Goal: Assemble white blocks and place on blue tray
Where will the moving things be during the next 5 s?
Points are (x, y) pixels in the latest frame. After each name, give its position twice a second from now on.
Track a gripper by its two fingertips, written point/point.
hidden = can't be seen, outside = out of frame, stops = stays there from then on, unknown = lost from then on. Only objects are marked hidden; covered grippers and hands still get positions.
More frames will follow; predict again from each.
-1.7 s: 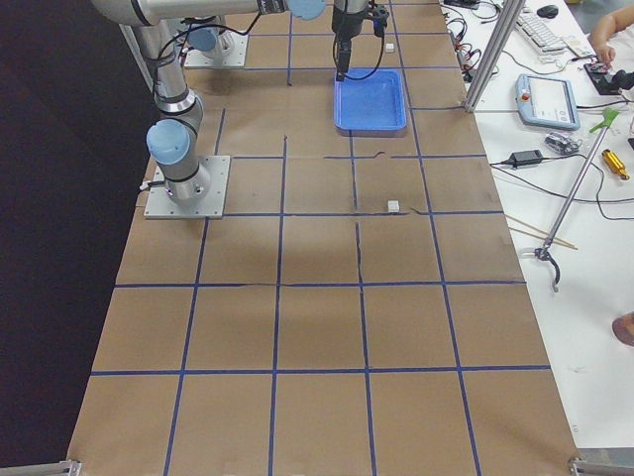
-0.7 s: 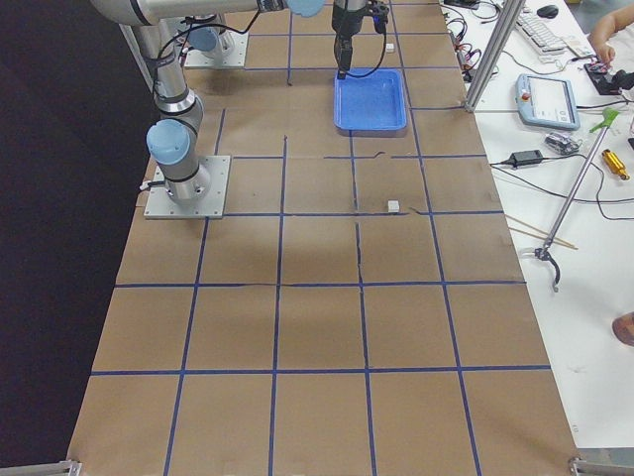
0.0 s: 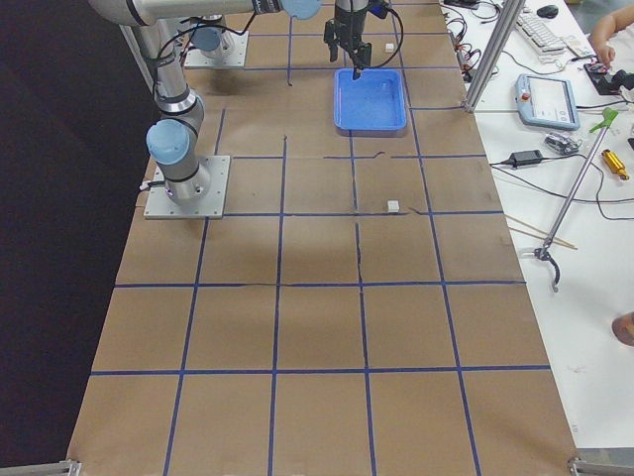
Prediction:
white block: (389, 48) hidden hidden hidden (389, 48) (388, 49) (383, 62) (379, 71) (377, 72) (375, 73) (373, 84)
robot's left gripper: outside/(373, 3) (387, 8)/(390, 20) (392, 26)/(395, 38) (390, 40)/(392, 50) (388, 47)/(389, 52) (388, 43)/(389, 48) (386, 54)/(387, 59) (376, 74)/(376, 79) (375, 75)/(372, 81) (378, 75)/(370, 78) (374, 85)/(366, 87)
robot's right gripper: (335, 63)/(356, 80) (340, 89)/(370, 100) (347, 131)/(380, 134) (358, 167)/(390, 166) (381, 194)/(411, 191) (384, 207)/(412, 206) (384, 204)/(411, 204) (377, 205)/(402, 205) (381, 206)/(401, 206) (384, 206)/(398, 206) (388, 207)/(398, 207)

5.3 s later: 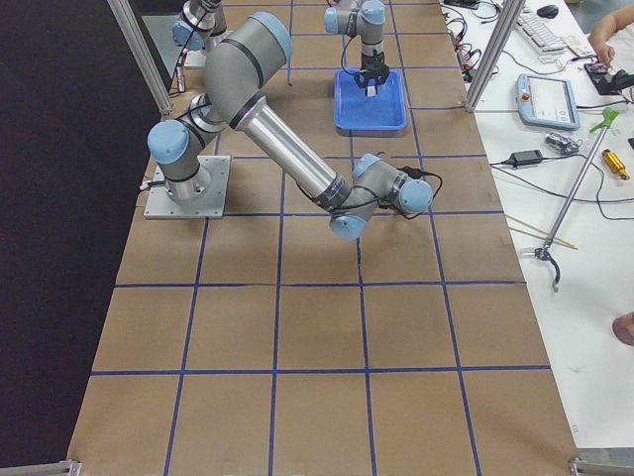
robot's left gripper: (375, 92)/(366, 94) (372, 96)/(362, 97) (381, 84)/(360, 89) (389, 48)/(370, 58) (380, 6)/(365, 18) outside/(355, 6) outside outside outside outside outside
robot's right gripper: (392, 205)/(403, 205) (389, 181)/(400, 181) (385, 159)/(395, 159) (380, 148)/(390, 148) (380, 115)/(390, 114) (373, 98)/(382, 98) (365, 102)/(374, 101) (361, 104)/(370, 103) stops

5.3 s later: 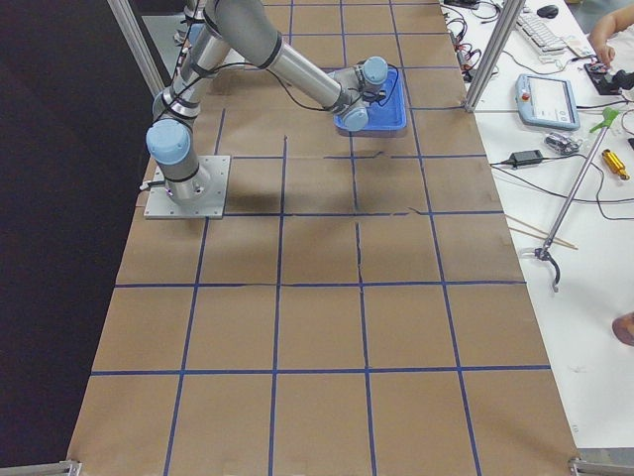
robot's right gripper: (360, 103)/(368, 103) (359, 103)/(368, 103) (357, 102)/(370, 103) (354, 101)/(375, 102) (358, 99)/(380, 101) (364, 97)/(386, 103) (375, 94)/(397, 105) (377, 92)/(398, 108) (364, 76)/(376, 97) (350, 61)/(352, 83) (345, 59)/(345, 80)

